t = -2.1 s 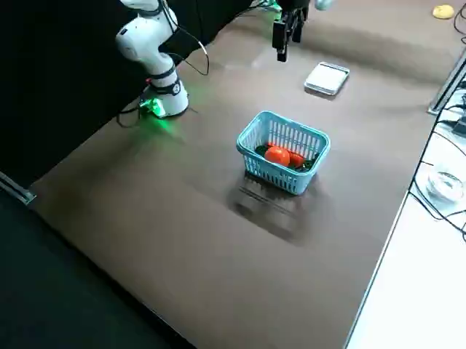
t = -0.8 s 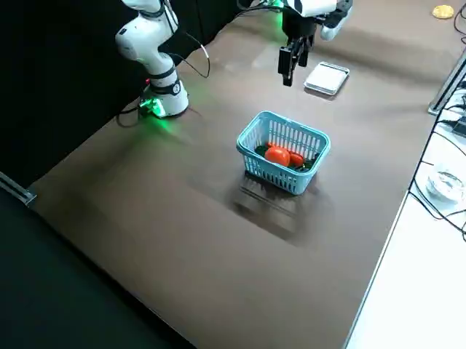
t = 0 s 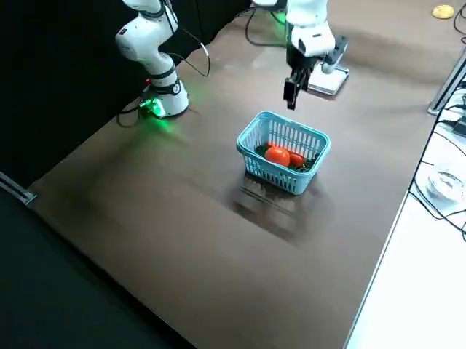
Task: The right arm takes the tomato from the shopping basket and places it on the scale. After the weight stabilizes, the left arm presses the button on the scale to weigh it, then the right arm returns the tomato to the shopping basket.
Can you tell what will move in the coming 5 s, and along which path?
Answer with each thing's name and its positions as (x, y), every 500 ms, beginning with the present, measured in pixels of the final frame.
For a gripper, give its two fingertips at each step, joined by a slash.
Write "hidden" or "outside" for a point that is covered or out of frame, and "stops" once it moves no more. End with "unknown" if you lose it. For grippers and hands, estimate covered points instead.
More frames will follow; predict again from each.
red tomato: (277, 157) (277, 157) (277, 157) (277, 157) (277, 157) (278, 155) (280, 148) (283, 139) (296, 113) (309, 86) (322, 60)
robot's right gripper: (291, 109)/(302, 92) (284, 134)/(295, 117) (281, 152)/(291, 135) (278, 161)/(289, 144) (277, 166)/(287, 150) (276, 167)/(285, 152) (276, 166)/(284, 153) (281, 148)/(289, 135) (296, 122)/(301, 109) (322, 75)/(324, 64) (324, 64)/(327, 54)

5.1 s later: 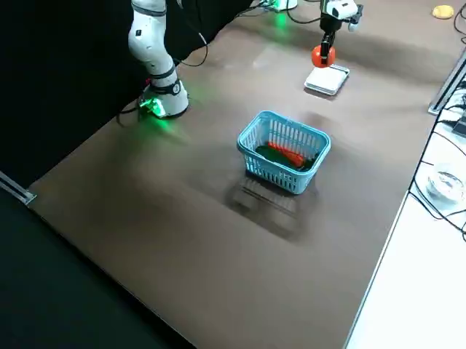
red tomato: (323, 57) (330, 59) (332, 64) (332, 67) (331, 68) stops
robot's right gripper: (325, 62)/(328, 53) (329, 64)/(334, 55) (333, 73)/(338, 64) (331, 72)/(336, 63) (330, 73)/(335, 64) (330, 74)/(334, 66) (330, 74)/(335, 65) (329, 74)/(335, 64) stops

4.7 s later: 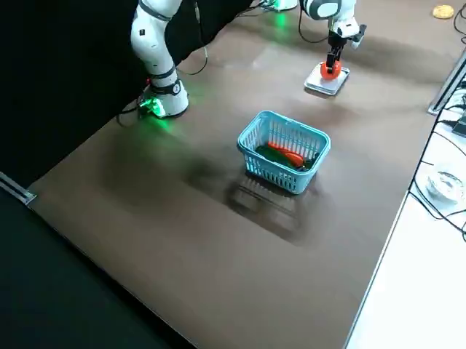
red tomato: (331, 70) (330, 72) (330, 74) (329, 76) (328, 78) stops
robot's right gripper: (330, 73)/(336, 62) (327, 70)/(333, 60) (327, 69)/(333, 59) (327, 69)/(333, 59) (327, 72)/(334, 62) (327, 72)/(334, 62) (347, 60)/(353, 47) (348, 70)/(355, 55) (324, 69)/(331, 52) (297, 61)/(309, 43) (292, 63)/(303, 46)

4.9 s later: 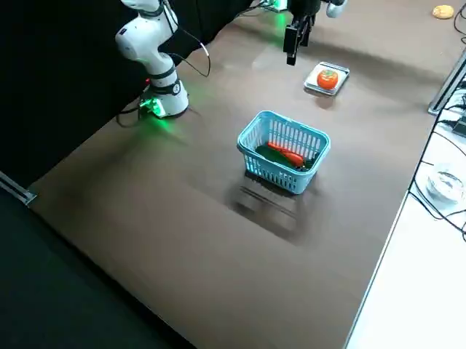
robot's left gripper: outside outside outside outside (368, 10)/(368, 10) (348, 19)/(348, 19) (335, 40)/(335, 40) (334, 46)/(334, 46) (333, 53)/(333, 53) (331, 58)/(331, 58) (331, 58)/(331, 58)

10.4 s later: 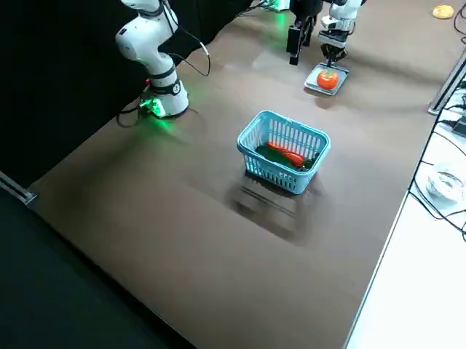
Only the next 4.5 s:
robot's left gripper: (331, 63)/(331, 63) (331, 64)/(331, 64) (335, 60)/(335, 60) (343, 47)/(343, 47) (358, 22)/(358, 22) outside outside outside outside outside

